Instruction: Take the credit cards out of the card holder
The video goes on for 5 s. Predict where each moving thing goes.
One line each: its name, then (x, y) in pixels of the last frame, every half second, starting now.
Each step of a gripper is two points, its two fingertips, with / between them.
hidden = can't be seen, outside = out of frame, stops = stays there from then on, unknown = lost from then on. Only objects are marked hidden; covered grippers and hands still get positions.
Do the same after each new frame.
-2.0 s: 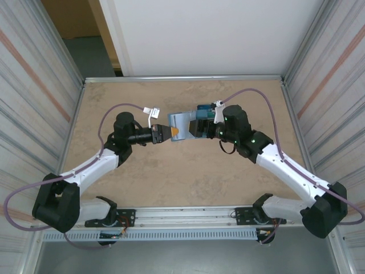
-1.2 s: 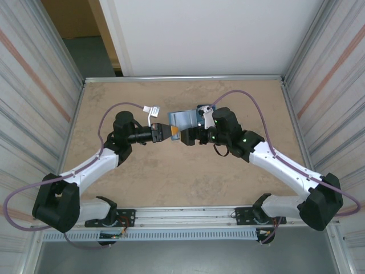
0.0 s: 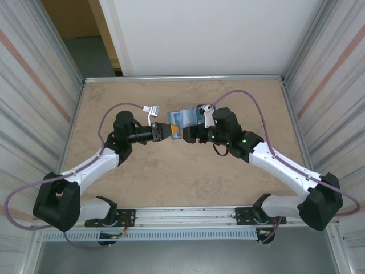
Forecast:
blue card holder: (186, 123) (187, 123) (189, 126) (191, 130) (195, 135) (195, 134) (194, 137) (193, 139) (194, 148) (196, 157) (197, 158)
blue credit card: (180, 124) (181, 124) (181, 126) (183, 130) (188, 134) (189, 134) (188, 137) (188, 139) (189, 147) (190, 157) (191, 157)
robot's left gripper: (178, 129)/(178, 129) (178, 129)/(178, 129) (178, 129)/(178, 129) (182, 138)/(182, 138) (183, 139)/(184, 139) (184, 139)/(184, 139) (183, 139)/(183, 139) (183, 142)/(183, 143) (182, 153)/(182, 153) (185, 160)/(186, 160) (188, 160)/(188, 160)
robot's right gripper: (183, 130)/(197, 126) (193, 125)/(206, 124) (222, 123)/(237, 126) (208, 130)/(220, 129) (200, 130)/(213, 128) (196, 132)/(208, 131) (200, 141)/(211, 140) (206, 141)/(212, 141) (216, 147)/(224, 148) (214, 149)/(218, 149) (205, 158)/(205, 158)

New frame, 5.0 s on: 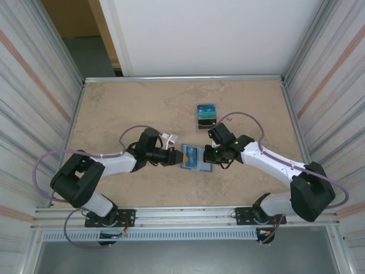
blue credit card: (191, 157) (192, 158) (194, 159) (196, 160) (195, 163) stops
robot's left gripper: (187, 160)/(188, 160) (189, 159)/(189, 158) (191, 162)/(191, 162) (192, 163)/(193, 163) (188, 165)/(192, 164) (177, 160)/(186, 161) (183, 165)/(188, 166) (186, 165)/(189, 165) stops
robot's right gripper: (205, 158)/(205, 158) (202, 160)/(202, 160) (210, 152)/(214, 152) (210, 165)/(210, 165) (209, 167)/(209, 167) (207, 164)/(207, 164) (204, 164)/(204, 164) (202, 162)/(205, 163) (201, 161)/(204, 162) stops

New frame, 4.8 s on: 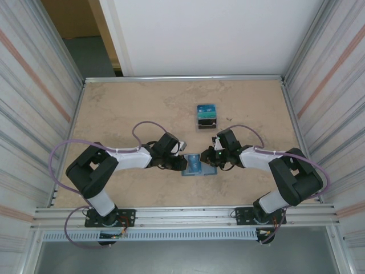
blue credit card: (194, 163) (194, 163) (194, 164) (195, 163) (196, 162) (197, 162) (198, 162) (198, 163) (198, 163) (200, 163) (202, 163)
robot's left gripper: (185, 166)/(188, 167) (186, 166)/(188, 167) (186, 166)/(188, 166) (186, 166)/(188, 166) (186, 166)/(188, 166) (182, 158)/(193, 161) stops
robot's right gripper: (200, 159)/(202, 160) (199, 159)/(201, 160) (198, 160)/(200, 162) (199, 160)/(200, 161) (202, 159)/(203, 159) (202, 159)/(202, 159) (202, 159)/(202, 159) (204, 159)/(204, 159) (204, 160)/(205, 161) (203, 160)/(203, 160) (207, 161)/(207, 161)

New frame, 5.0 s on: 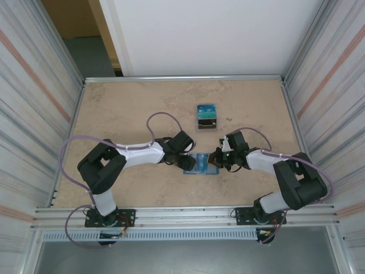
blue credit card: (202, 163) (204, 162) (204, 162) (203, 161) (203, 160) (207, 158) (201, 156) (197, 157) (195, 158) (195, 152) (194, 143)
robot's left gripper: (183, 160)/(192, 164) (181, 158)/(192, 164) (184, 155)/(196, 164) (188, 157)/(198, 166) (189, 158)/(199, 166) (184, 157)/(194, 164) (184, 147)/(194, 157) (187, 142)/(190, 151) (192, 152)/(192, 157) (193, 154)/(193, 155) (191, 142)/(191, 142)
robot's right gripper: (207, 161)/(207, 161) (209, 159)/(209, 159) (209, 159)/(209, 159) (209, 157)/(209, 157) (204, 159)/(205, 160) (208, 158)/(208, 158) (202, 156)/(202, 156) (197, 157)/(197, 157) (195, 157)/(195, 157) (199, 153)/(206, 148) (205, 146)/(213, 143)

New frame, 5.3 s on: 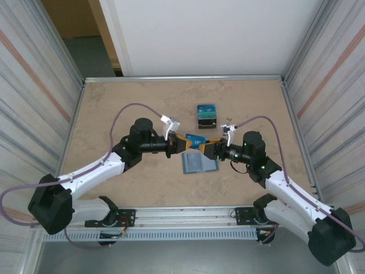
blue credit card: (195, 142) (194, 141) (196, 146) (194, 149) (195, 148) (202, 123) (207, 107) (206, 106) (206, 107) (205, 108) (202, 110)
robot's left gripper: (192, 143)/(192, 143) (190, 141)/(191, 143) (186, 126)/(190, 137) (194, 135)/(195, 144) (195, 145)/(195, 145) (199, 121)/(199, 121) (208, 104)/(208, 105) (204, 101)/(204, 102) (204, 103)/(204, 104) (205, 108)/(205, 108) (202, 112)/(202, 112)
robot's right gripper: (200, 145)/(205, 142) (198, 141)/(198, 141) (200, 145)/(200, 145) (199, 148)/(199, 148) (199, 147)/(200, 147) (214, 134)/(230, 130) (229, 132)/(248, 134) (236, 132)/(255, 137) stops

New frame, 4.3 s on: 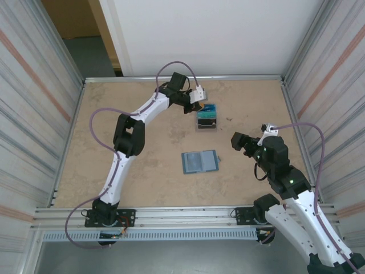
blue credit card: (206, 108) (203, 109) (201, 111) (198, 112) (196, 113) stops
clear tray of cards: (206, 117) (203, 119) (200, 121) (198, 122) stops
robot's left gripper: (204, 106)/(205, 107) (204, 110)/(204, 110) (199, 113)/(199, 113) (195, 114)/(195, 115) (193, 115)/(193, 117) (193, 103)/(194, 108) (163, 98)/(173, 110) (132, 122)/(153, 125) (133, 130)/(152, 131) (135, 131)/(154, 131) (145, 126)/(165, 131)
robot's right gripper: (237, 133)/(255, 138) (237, 133)/(255, 138) (234, 134)/(253, 139) (232, 134)/(251, 139) (230, 135)/(249, 140) (225, 137)/(244, 140) (205, 149)/(221, 147) (187, 161)/(195, 159) (186, 164)/(193, 162) (186, 164)/(191, 163) (187, 163)/(189, 162)

